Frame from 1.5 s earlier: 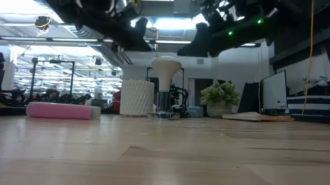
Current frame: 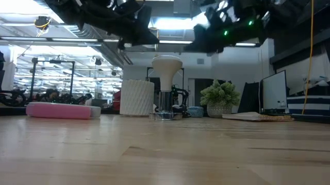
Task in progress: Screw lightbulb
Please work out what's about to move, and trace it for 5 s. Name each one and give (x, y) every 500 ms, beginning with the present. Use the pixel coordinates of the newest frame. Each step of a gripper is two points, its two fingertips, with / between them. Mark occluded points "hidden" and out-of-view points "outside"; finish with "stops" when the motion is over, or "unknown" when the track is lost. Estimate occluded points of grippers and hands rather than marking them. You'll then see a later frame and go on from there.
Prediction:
robot's left gripper: (159, 42)/(159, 42) (153, 51)/(153, 51) (154, 59)/(154, 59) (154, 61)/(154, 61) (158, 56)/(158, 56) (163, 34)/(163, 34) (159, 42)/(159, 42) (154, 57)/(154, 57) (152, 65)/(152, 65) (153, 63)/(153, 63) (156, 61)/(156, 61)
robot's right gripper: (184, 52)/(184, 52) (178, 36)/(178, 36) (177, 56)/(177, 56) (179, 59)/(179, 59) (179, 59)/(179, 59) (183, 32)/(183, 32) (184, 33)/(184, 33) (179, 56)/(179, 56) (178, 59)/(178, 59) (180, 62)/(180, 62) (183, 66)/(183, 66)

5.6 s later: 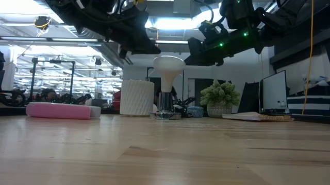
white light bulb: (169, 76) (173, 91) (180, 88) stops
robot's left gripper: (159, 53)/(159, 53) (163, 48)/(163, 48) outside (140, 70)/(140, 70) outside outside outside (93, 27)/(93, 27) (93, 49)/(93, 49) (93, 52)/(93, 52) (92, 58)/(92, 58)
robot's right gripper: (183, 64)/(183, 64) (180, 67)/(180, 67) (242, 8)/(242, 8) (253, 15)/(253, 15) outside outside outside (252, 8)/(252, 8) (246, 42)/(246, 42) (249, 60)/(249, 60) (249, 62)/(249, 62)

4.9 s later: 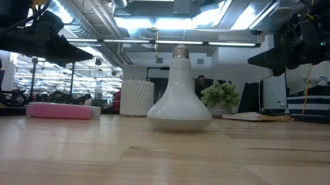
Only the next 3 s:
robot's right gripper: (249, 62)/(249, 62) (250, 63)/(250, 63) (256, 60)/(256, 60) (260, 46)/(260, 46) stops

